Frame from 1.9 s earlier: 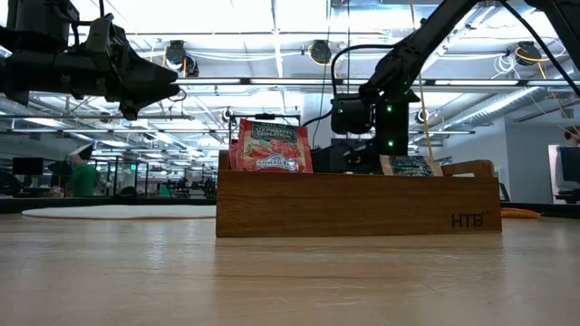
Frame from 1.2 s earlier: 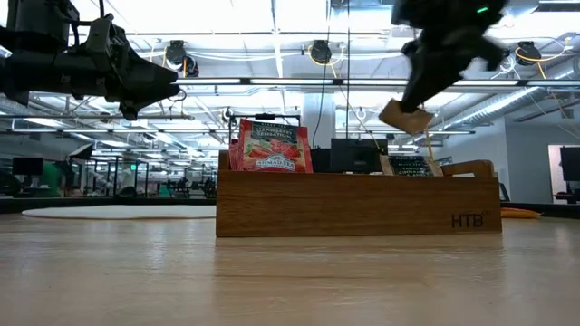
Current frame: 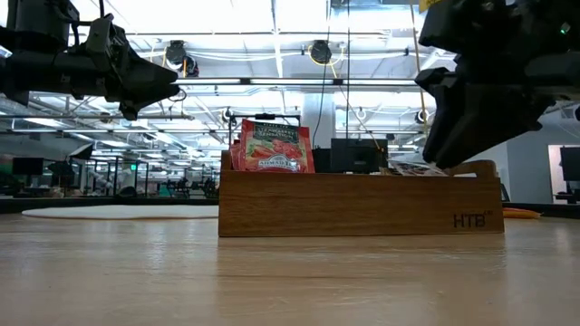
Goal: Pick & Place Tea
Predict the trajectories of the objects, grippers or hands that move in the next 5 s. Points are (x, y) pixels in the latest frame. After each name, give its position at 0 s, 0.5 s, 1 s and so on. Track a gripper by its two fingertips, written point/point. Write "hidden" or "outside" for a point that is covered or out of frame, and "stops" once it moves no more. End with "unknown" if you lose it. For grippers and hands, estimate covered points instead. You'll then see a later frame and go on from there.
wooden tea box: (362, 198) (362, 198) (362, 198) (364, 200) (353, 199) (370, 199) (379, 199) stops
stack of red tea bags: (275, 157) (275, 157) (275, 157) (285, 149) (269, 154) (287, 160) stops
stack of beige tea bags: (415, 178) (415, 178) (415, 178) (419, 177) (399, 176) (410, 175) (426, 175) stops
beige tea bag: (420, 168) (420, 172) (420, 173) (433, 170) (408, 173) (420, 173) (433, 174) stops
robot's right gripper: (435, 167)/(426, 163) (447, 175)/(446, 174) (451, 183)/(451, 183) (465, 226)/(465, 226) (435, 235)/(435, 235) (420, 217)/(420, 217) (413, 173)/(413, 173) (356, 135)/(356, 134) (289, 131)/(295, 127) (289, 208)/(296, 204) (306, 213)/(310, 211)

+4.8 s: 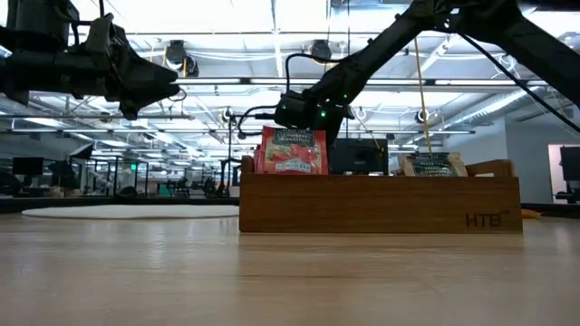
wooden tea box: (381, 199) (381, 199) (381, 199) (381, 199) (381, 199) (381, 199) (381, 199) (383, 199) (389, 199) (392, 199) (396, 199)
stack of red tea bags: (292, 159) (292, 159) (292, 159) (292, 159) (292, 159) (292, 159) (292, 159) (294, 159) (297, 159) (301, 159) (304, 159)
beige tea bag: hidden hidden (359, 91) (401, 116) (436, 137) (439, 156) (438, 167) (440, 168) (446, 168) stops
robot's right gripper: (295, 210)/(301, 207) (310, 211)/(310, 211) (330, 132)/(330, 132) (428, 120)/(428, 120) (460, 150)/(460, 150) (461, 152)/(456, 149) (462, 152)/(455, 150) (468, 188)/(468, 188) (470, 214)/(470, 214) (459, 218)/(459, 218) (445, 168)/(445, 168)

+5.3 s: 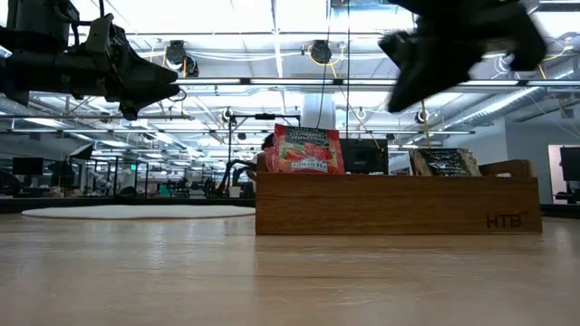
beige tea bag: hidden hidden hidden hidden hidden hidden hidden hidden hidden (401, 97) (465, 126)
robot's right gripper: (391, 114)/(391, 114) (342, 116)/(342, 116) (362, 198)/(345, 187) (374, 224)/(358, 216) (377, 227)/(368, 224) (374, 213)/(374, 213) (380, 196)/(373, 190) (386, 225)/(378, 220) (370, 210)/(370, 210) (389, 97)/(389, 97) (447, 120)/(447, 119)

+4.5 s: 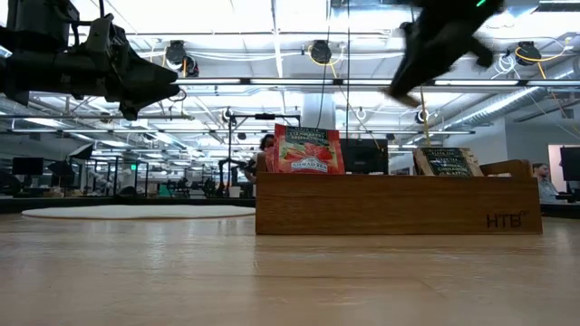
beige tea bag: (401, 97) (465, 126) (465, 158) (459, 161) (455, 164) (456, 165) hidden hidden (465, 169) stops
robot's right gripper: (389, 97)/(389, 97) (447, 120)/(447, 119) (451, 157)/(450, 156) (441, 154)/(435, 147) (437, 132)/(434, 131) (460, 173)/(460, 173) (471, 219)/(471, 219) (459, 176)/(459, 176) (353, 116)/(351, 114) (345, 152)/(341, 145) (383, 108)/(379, 106)

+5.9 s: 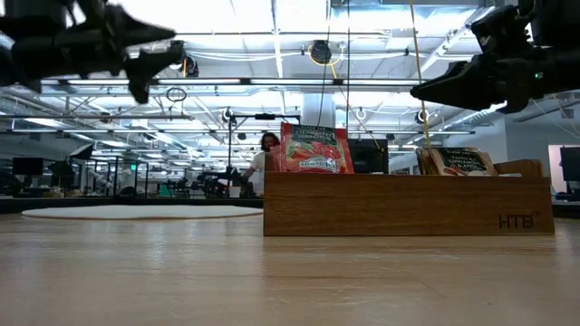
beige tea bag: hidden hidden hidden hidden hidden hidden hidden (358, 68) (369, 65) (399, 65) (461, 125)
robot's left gripper: (185, 56)/(179, 38) (258, 156)/(268, 147) (294, 196)/(309, 193) (282, 230)/(297, 230) (298, 220)/(298, 221) (331, 92)/(331, 92) (344, 76)/(344, 76) (353, 67)/(353, 67) (352, 66)/(354, 68) (323, 58)/(324, 58) (300, 69)/(302, 67)
robot's right gripper: (413, 91)/(409, 90) (411, 78)/(408, 78) (412, 87)/(409, 87) (413, 90)/(409, 89) (413, 91)/(409, 90) (402, 81)/(399, 87) (380, 67)/(377, 77) (362, 61)/(357, 73) (356, 74)/(356, 74) (405, 59)/(405, 59) (479, 116)/(479, 116)

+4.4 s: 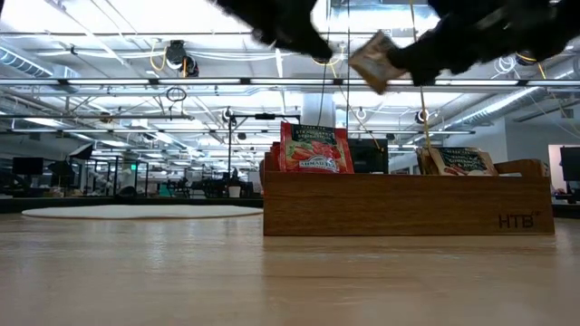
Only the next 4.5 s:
beige tea bag: (378, 62) (448, 113) (486, 145) (492, 160) (490, 167) stops
robot's left gripper: (335, 52)/(337, 52) (300, 68)/(301, 67) (300, 73)/(302, 72) (301, 73)/(301, 73) (299, 74)/(302, 72) (299, 75)/(302, 73) (297, 85)/(300, 84) (295, 93)/(298, 92) (293, 99)/(296, 98) (293, 100)/(296, 99)
robot's right gripper: (385, 58)/(385, 58) (475, 103)/(475, 103) (489, 144)/(489, 144) (500, 147)/(500, 147) (497, 161)/(494, 161) (457, 102)/(444, 101) (446, 124)/(447, 122) (474, 194)/(483, 195) (500, 217)/(512, 212) (518, 226)/(519, 225)

